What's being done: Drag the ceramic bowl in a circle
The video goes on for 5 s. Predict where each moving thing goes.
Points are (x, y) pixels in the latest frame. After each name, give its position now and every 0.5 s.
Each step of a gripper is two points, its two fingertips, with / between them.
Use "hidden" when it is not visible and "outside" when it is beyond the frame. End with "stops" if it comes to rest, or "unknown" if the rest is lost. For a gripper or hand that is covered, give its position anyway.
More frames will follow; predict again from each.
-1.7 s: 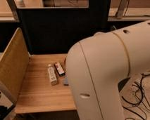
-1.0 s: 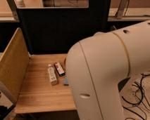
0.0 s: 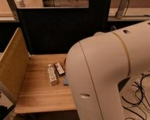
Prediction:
robot's right gripper: (85, 55)/(99, 56) (85, 55)/(99, 55) (79, 48)/(94, 46) (78, 52)/(92, 49) (81, 54)/(94, 51) (77, 54)/(91, 51) (77, 58)/(89, 54) (75, 61)/(87, 57) (76, 63)/(88, 59) (78, 64)/(90, 60) (79, 64)/(89, 60)

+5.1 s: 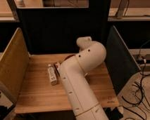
reddish-brown ceramic bowl: (74, 63) (75, 63) hidden hidden (77, 59) hidden hidden (79, 60) hidden hidden hidden
robot's right gripper: (80, 63)/(88, 61) (83, 62)/(85, 62) (86, 58)/(87, 58) (90, 57)/(91, 57) (83, 57)/(84, 56) (86, 62)/(87, 62) (92, 61)/(93, 61) (88, 58)/(88, 58) (82, 62)/(82, 61) (88, 64)/(89, 63) (90, 59)/(91, 59)

